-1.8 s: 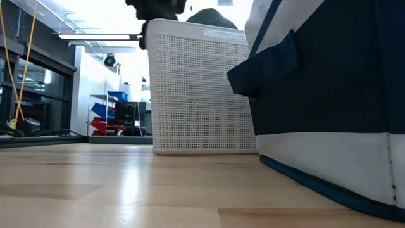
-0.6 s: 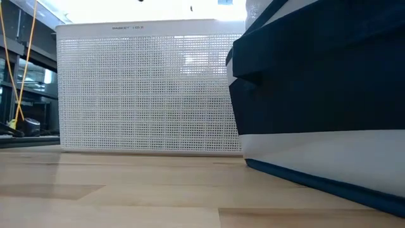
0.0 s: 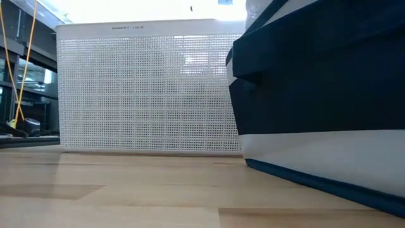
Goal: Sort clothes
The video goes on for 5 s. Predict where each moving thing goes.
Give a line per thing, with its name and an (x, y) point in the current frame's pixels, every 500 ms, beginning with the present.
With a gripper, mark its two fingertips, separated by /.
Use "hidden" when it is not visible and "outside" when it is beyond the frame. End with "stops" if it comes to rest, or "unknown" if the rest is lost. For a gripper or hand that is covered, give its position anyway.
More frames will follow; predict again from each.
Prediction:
white perforated plastic basket: (158, 87) (123, 90) (107, 91) (105, 91) (105, 91) (105, 91) (107, 91) (110, 93) (113, 94) stops
navy and white striped fabric bin: (339, 98) (339, 98) (339, 98) (339, 98) (326, 94) (298, 104) (285, 112) stops
left gripper: outside outside outside outside outside outside outside outside (165, 69)/(149, 66) (184, 33)/(137, 46) (116, 34)/(104, 0)
right gripper: outside (206, 73)/(210, 77) outside outside (250, 79)/(259, 82) (256, 78)/(266, 80) (261, 66)/(269, 66) (261, 46)/(269, 45) (261, 27)/(269, 24) (264, 20)/(271, 18) (266, 23)/(273, 21)

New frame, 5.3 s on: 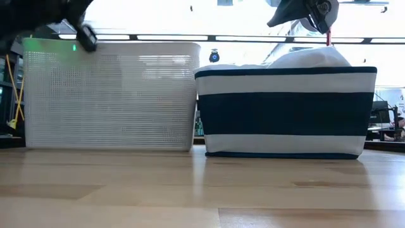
navy and white striped fabric bin: (285, 112) (285, 112) (285, 112) (287, 112) (288, 113) (299, 111) (305, 111) stops
left gripper: (92, 51)/(90, 42) (99, 69)/(79, 96) (90, 75)/(81, 97) stops
right gripper: (267, 25)/(274, 23) (268, 23)/(275, 21) (297, 20)/(345, 29) (314, 30)/(349, 49) (330, 40)/(353, 68) (338, 45)/(370, 75) (329, 35)/(343, 50) (326, 31)/(332, 41) stops

